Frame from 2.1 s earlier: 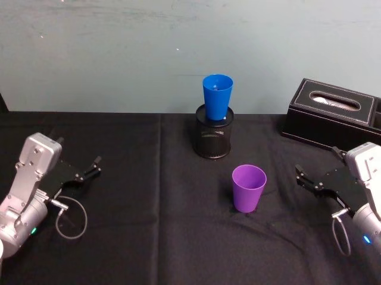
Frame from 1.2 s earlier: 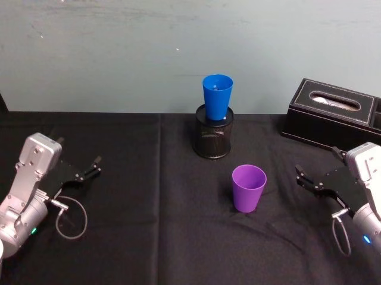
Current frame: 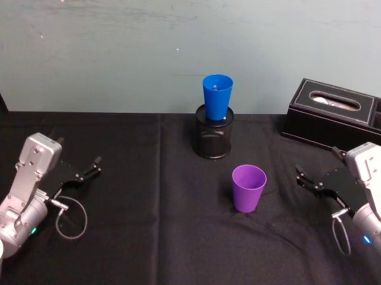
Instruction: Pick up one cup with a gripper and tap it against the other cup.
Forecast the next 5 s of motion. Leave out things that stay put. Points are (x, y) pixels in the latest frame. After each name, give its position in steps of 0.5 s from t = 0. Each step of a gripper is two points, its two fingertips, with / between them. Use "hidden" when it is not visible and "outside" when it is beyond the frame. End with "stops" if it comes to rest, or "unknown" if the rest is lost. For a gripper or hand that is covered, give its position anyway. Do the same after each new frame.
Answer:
robot's right gripper: (299, 170)/(332, 152) (299, 170)/(333, 152) (298, 173)/(332, 156) (286, 181)/(319, 163) (271, 194)/(302, 176) (259, 202)/(289, 183) (248, 206)/(277, 186) (240, 202)/(269, 181) (236, 197)/(264, 177) (233, 189)/(260, 170) (229, 190)/(256, 171)

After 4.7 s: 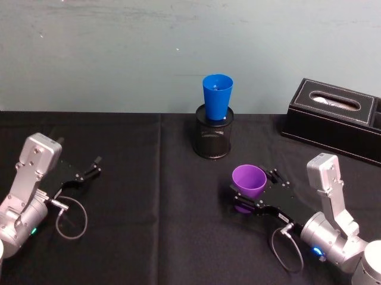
purple plastic cup: (248, 188) (248, 188) (248, 188) (248, 188) (248, 188) (248, 185) (249, 175) (253, 161) (256, 153) (258, 149) (257, 149)
robot's right gripper: (232, 190)/(259, 171) (229, 190)/(256, 171) (231, 188)/(253, 172) (233, 187)/(252, 173) (233, 187)/(252, 173) (233, 187)/(252, 173) (233, 174)/(253, 159) (237, 160)/(258, 146) (238, 153)/(260, 138) (240, 148)/(262, 133) (240, 149)/(262, 134)

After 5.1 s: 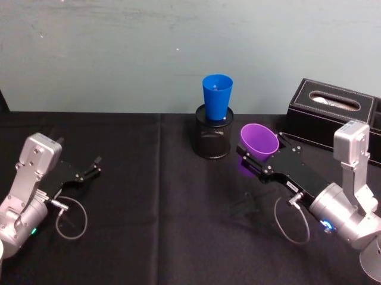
purple plastic cup: (257, 149) (254, 134) (253, 121) (249, 116) (246, 113) (243, 109) (240, 105) (237, 102) (234, 101) (233, 100) (238, 101)
robot's right gripper: (239, 149)/(261, 134) (235, 133)/(257, 121) (237, 118)/(259, 107) (233, 114)/(255, 103) (231, 110)/(252, 99) (227, 106)/(248, 94) (223, 101)/(243, 90) (222, 99)/(242, 88) (219, 98)/(239, 88) (218, 97)/(238, 87) (222, 98)/(242, 87)

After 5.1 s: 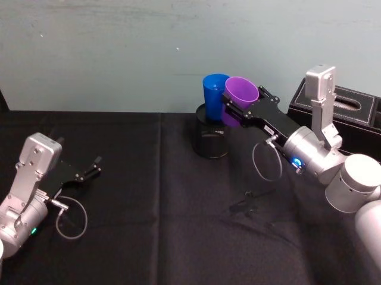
purple plastic cup: (239, 101) (242, 107) (245, 110) (249, 114) (252, 118) (254, 124) (253, 132) (252, 140) (252, 148) (249, 155) (248, 163)
robot's right gripper: (223, 98)/(244, 87) (226, 104)/(246, 93) (230, 107)/(250, 95) (233, 111)/(254, 99) (236, 115)/(257, 104) (237, 122)/(258, 109) (237, 130)/(258, 117) (235, 137)/(256, 123) (236, 144)/(257, 132) (233, 154)/(253, 141) (231, 162)/(251, 148)

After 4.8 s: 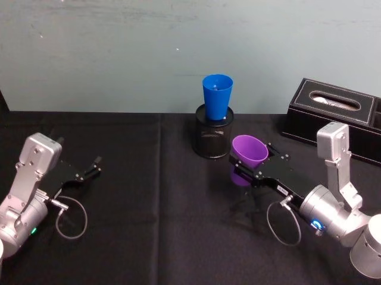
purple plastic cup: (248, 160) (248, 167) (248, 174) (247, 179) (246, 184) (246, 185) (245, 185) stops
robot's right gripper: (231, 158)/(252, 145) (231, 164)/(251, 151) (232, 173)/(252, 159) (231, 180)/(251, 167) (230, 183)/(250, 169) (230, 185)/(249, 172) (229, 185)/(249, 172) (230, 185)/(249, 171) (227, 188)/(253, 170) (227, 187)/(253, 169) (225, 183)/(252, 164)

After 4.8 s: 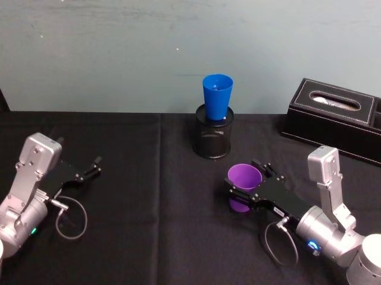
robot's right gripper: (226, 184)/(252, 165) (226, 182)/(253, 163) (228, 178)/(256, 159) (230, 173)/(258, 155) (235, 168)/(264, 151) (242, 164)/(271, 148) (253, 161)/(283, 147) (262, 158)/(293, 146) (267, 163)/(298, 151) (269, 167)/(299, 156) (267, 171)/(297, 160)

